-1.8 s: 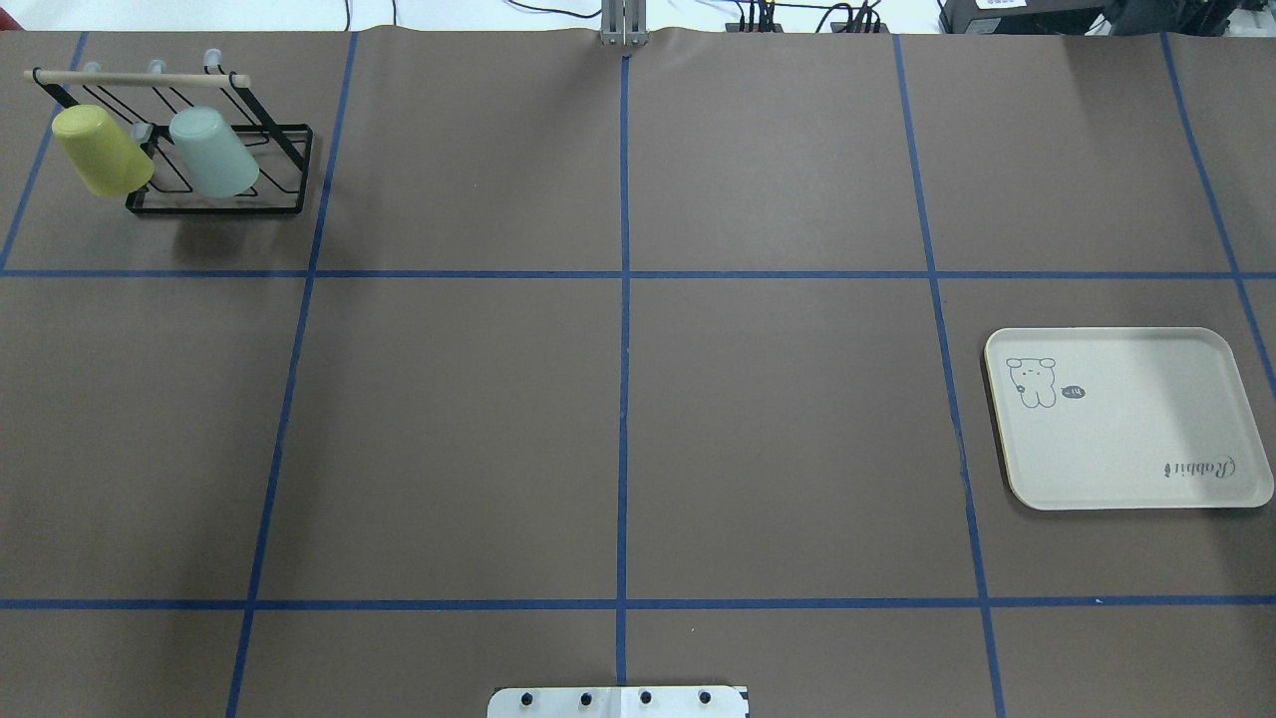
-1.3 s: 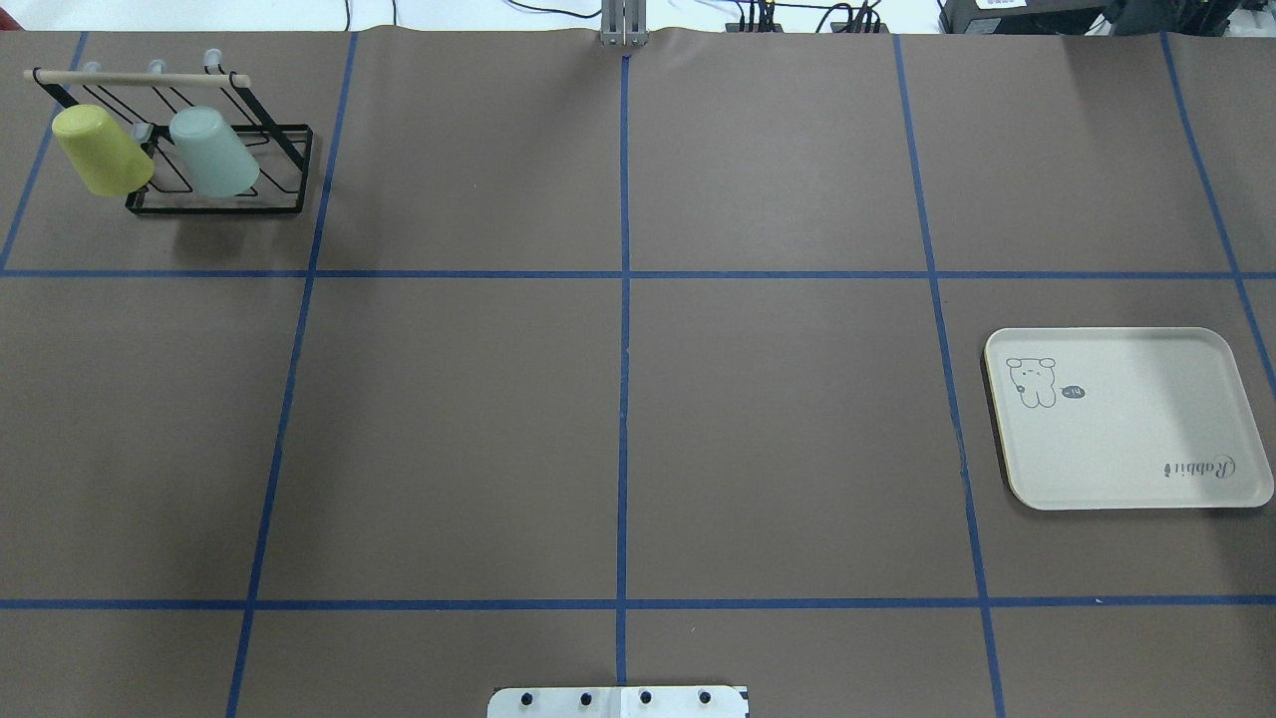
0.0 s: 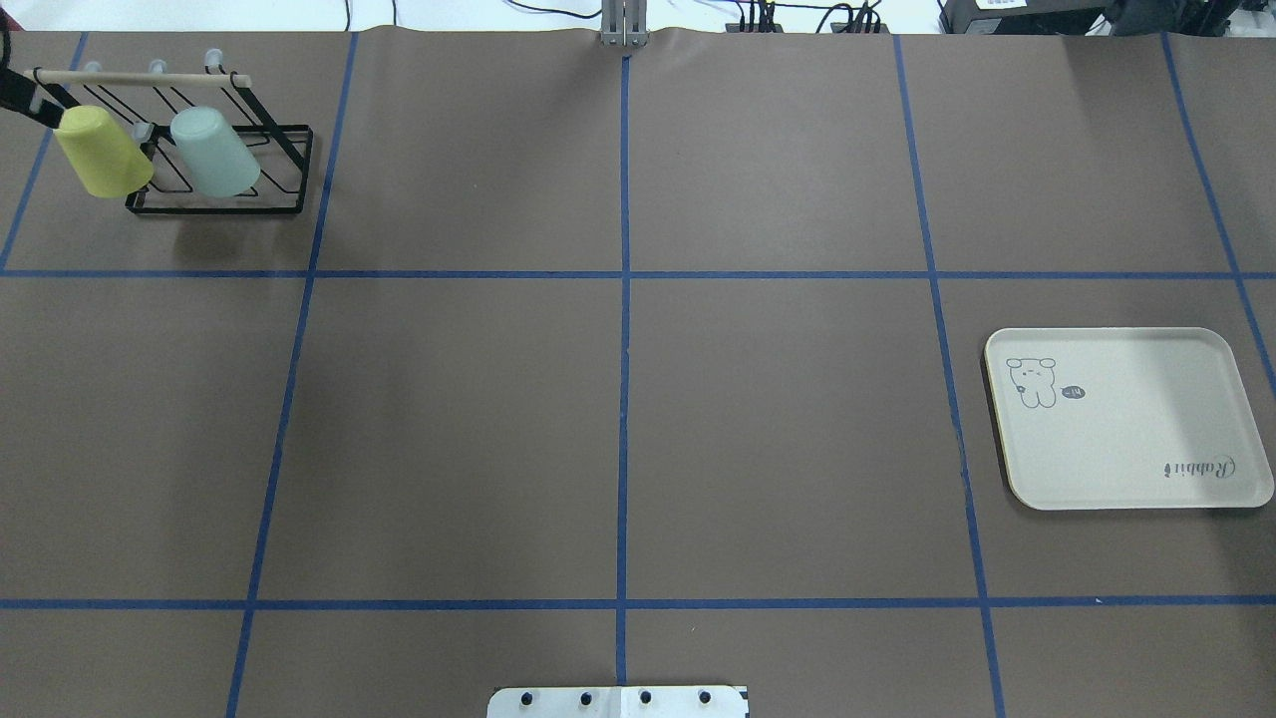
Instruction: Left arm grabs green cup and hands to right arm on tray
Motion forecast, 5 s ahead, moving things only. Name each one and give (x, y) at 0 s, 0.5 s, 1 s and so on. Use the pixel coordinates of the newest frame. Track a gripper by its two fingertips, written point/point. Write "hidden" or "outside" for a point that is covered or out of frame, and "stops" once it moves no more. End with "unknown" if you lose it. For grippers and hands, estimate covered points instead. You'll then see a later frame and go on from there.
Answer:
pale green cup: (213, 152) (213, 152) (213, 152) (213, 152) (213, 152) (213, 152) (214, 152) (215, 148) (206, 135) (181, 124) (166, 116)
robot's left gripper: outside/(59, 119) (107, 100)/(181, 106) (139, 114)/(214, 123) (155, 122)/(229, 131) (169, 132)/(243, 143) (171, 138)/(243, 150) (170, 139)/(242, 152) (183, 139)/(234, 149) (171, 120)/(223, 129) (133, 111)/(189, 120) (109, 95)/(170, 103)

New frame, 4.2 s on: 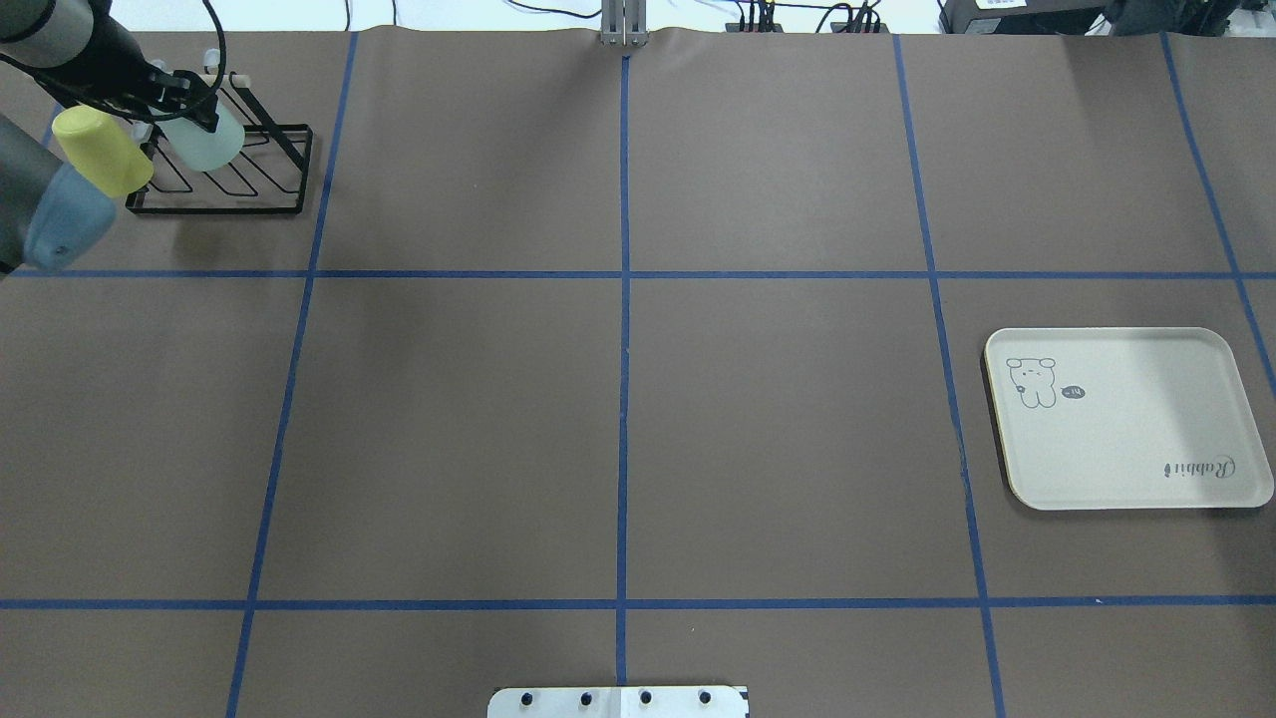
pale green cup: (195, 128) (170, 122) (164, 112) (198, 105) (242, 99) (286, 93) (365, 139) (440, 197) (496, 247) (548, 284) (576, 291)
robot's left gripper: (157, 114)/(210, 123) (119, 106)/(178, 115) (109, 93)/(171, 98) (124, 92)/(184, 88) (169, 88)/(222, 71) (242, 104)/(282, 70) (339, 156)/(366, 111) (408, 221)/(430, 174) (465, 274)/(488, 228) (508, 304)/(534, 259) (539, 318)/(563, 264)
robot's right gripper: outside outside outside outside (1273, 251)/outside (1203, 220)/(1259, 244) (1155, 199)/(1195, 234) (1145, 202)/(1167, 239) (1131, 200)/(1132, 240) (1064, 233)/(1034, 273) (954, 265)/(915, 309)

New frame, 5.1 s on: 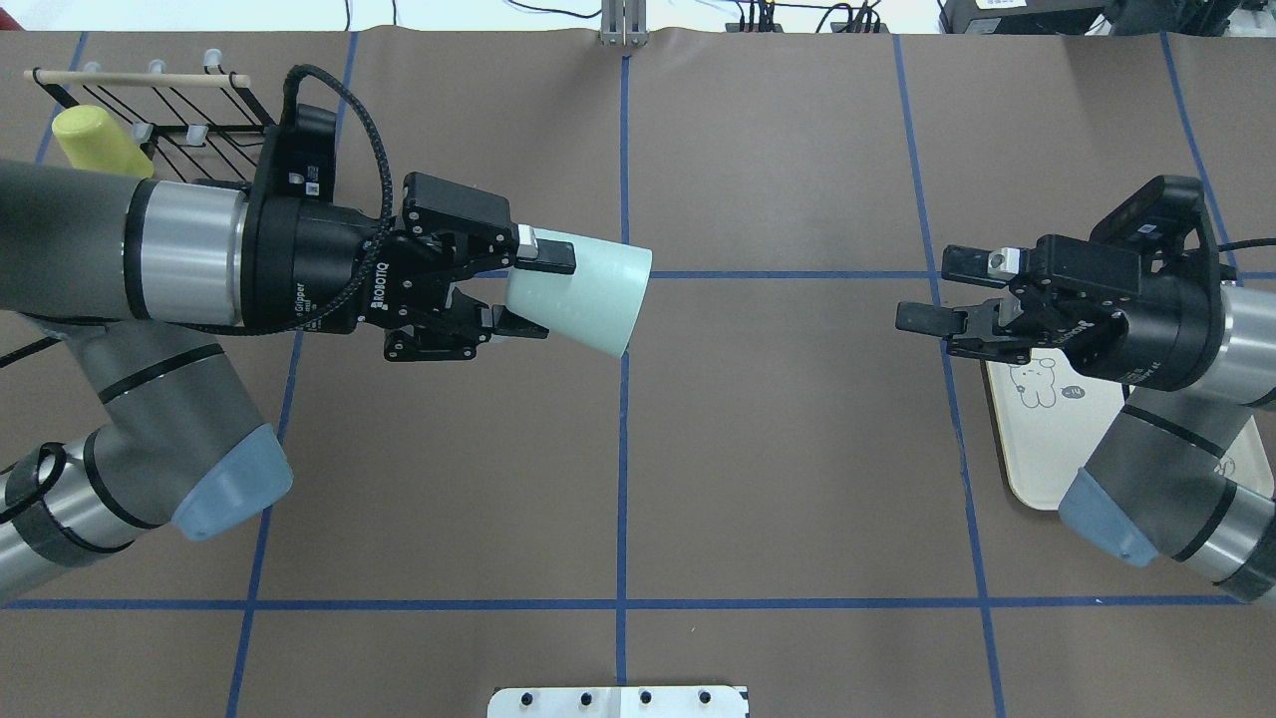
pale green cup: (582, 291) (580, 277) (581, 274) (582, 274) (582, 276) (582, 279) (582, 281) (584, 281) (586, 285) (586, 285) (581, 265)
robot's right gripper: (938, 262)/(896, 311) (867, 258)/(818, 318) (755, 252)/(720, 318) (675, 231)/(658, 303) (657, 223)/(643, 296) (658, 215)/(645, 288) (667, 195)/(653, 270) (657, 193)/(645, 269) (626, 187)/(620, 261) (604, 194)/(604, 254) (599, 225)/(600, 235)

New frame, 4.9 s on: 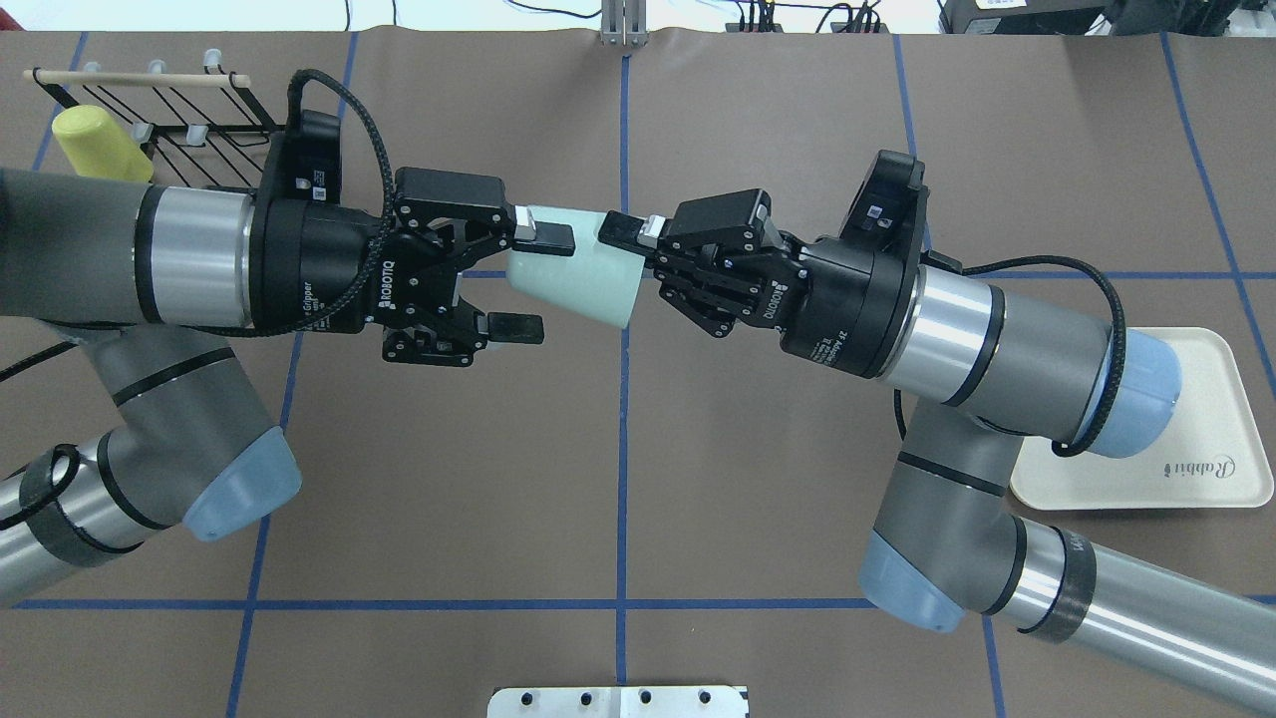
pale green cup: (578, 265) (600, 267) (654, 254) (774, 249) (891, 262) (1001, 311) (1107, 359) (1167, 382) (1189, 398) (1179, 403) (1172, 405)
robot's left gripper: (541, 320)/(563, 248) (528, 326)/(554, 244) (511, 334)/(541, 263) (469, 313)/(507, 255) (367, 261)/(422, 224) (171, 234)/(242, 234) outside/(27, 229) outside outside outside outside
robot's right gripper: (599, 220)/(600, 239) (613, 231)/(613, 234) (651, 217)/(652, 220) (756, 191)/(758, 193) (866, 233)/(868, 235) (984, 290)/(987, 290) (1069, 344)/(1072, 344) (1133, 379)/(1136, 378) (1162, 398)/(1165, 398) (1151, 399)/(1176, 397) (1149, 380)/(1225, 377)

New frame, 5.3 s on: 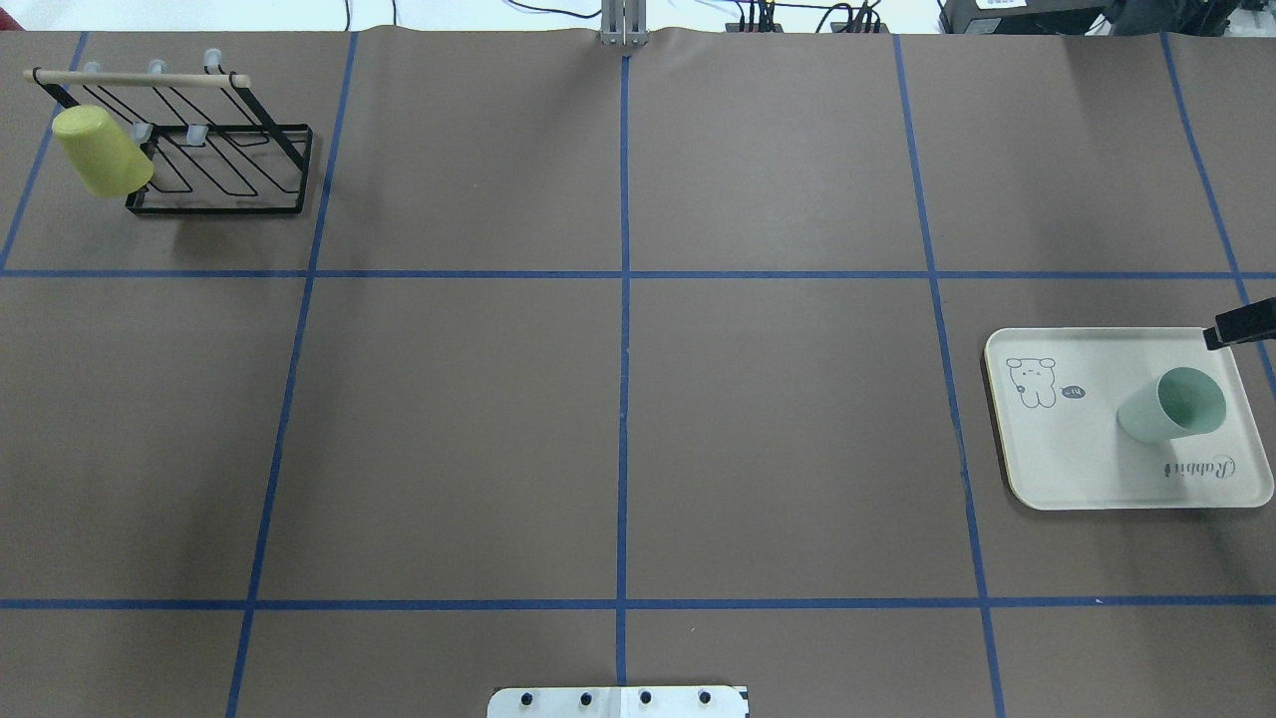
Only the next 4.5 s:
robot's right gripper: (1213, 341)/outside outside outside outside outside outside outside outside outside outside

